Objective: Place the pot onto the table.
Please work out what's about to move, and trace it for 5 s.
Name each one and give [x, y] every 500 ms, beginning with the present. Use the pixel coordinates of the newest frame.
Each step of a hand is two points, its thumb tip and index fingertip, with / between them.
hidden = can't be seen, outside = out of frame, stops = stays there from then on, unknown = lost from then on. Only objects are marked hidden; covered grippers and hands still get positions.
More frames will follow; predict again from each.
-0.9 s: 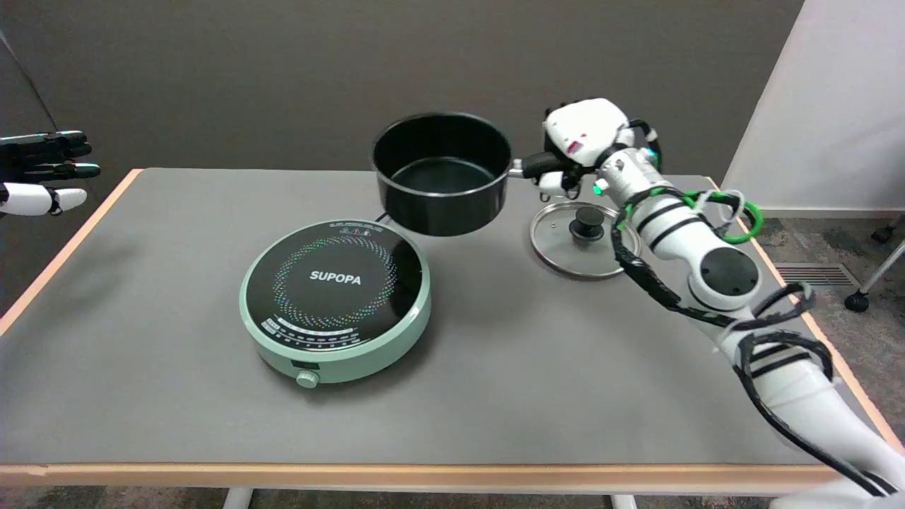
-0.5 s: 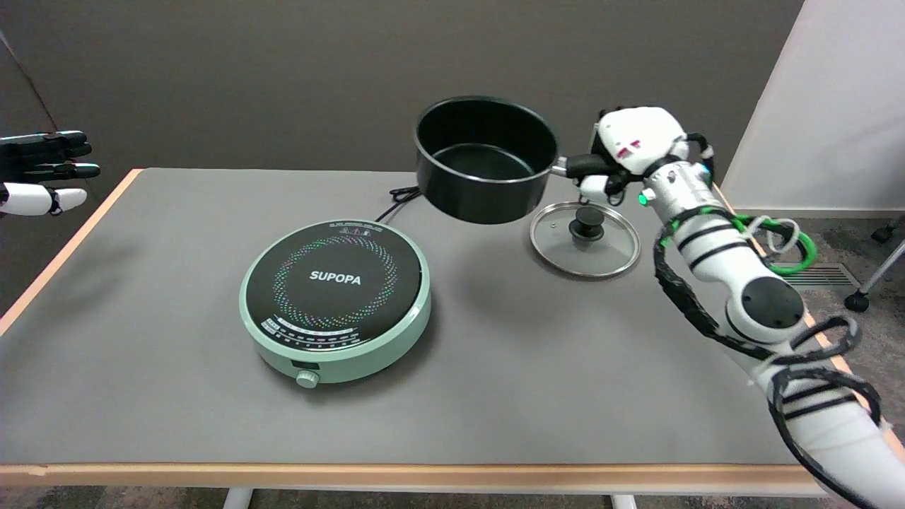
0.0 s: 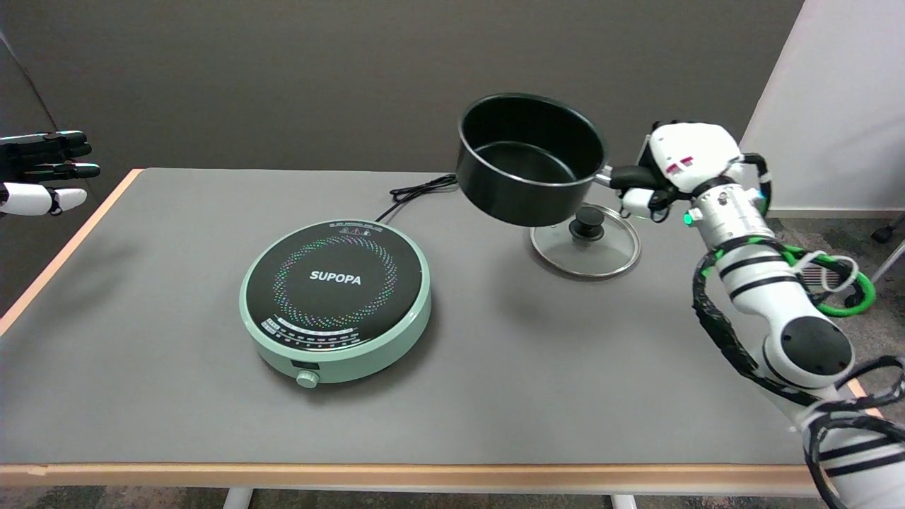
black pot with handle: [534, 160] [602, 173] [605, 204] [607, 236] [611, 262] [617, 271] [607, 280] [597, 297] [584, 308] [557, 294] [558, 297]
right robot hand: [626, 199]/[641, 174] [692, 218]/[710, 194] [697, 246]/[713, 223] [702, 274]/[716, 251] [704, 298]/[717, 277] [699, 321]/[714, 300] [680, 348]/[696, 324] [662, 375]/[674, 346] [643, 406]/[652, 353] [619, 448]/[629, 298] [612, 446]/[642, 271]

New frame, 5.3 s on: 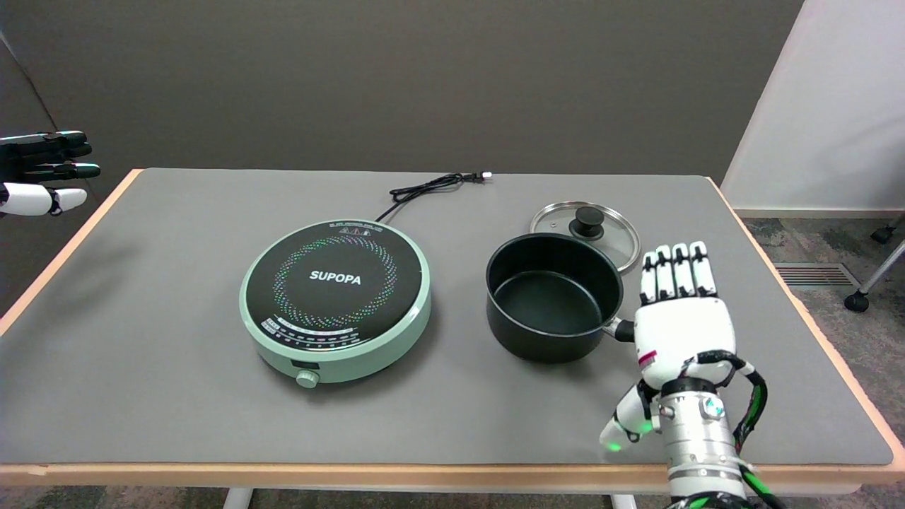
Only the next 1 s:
right robot hand: [608, 444]/[649, 255] [599, 365]/[633, 181] [600, 283]/[641, 107]

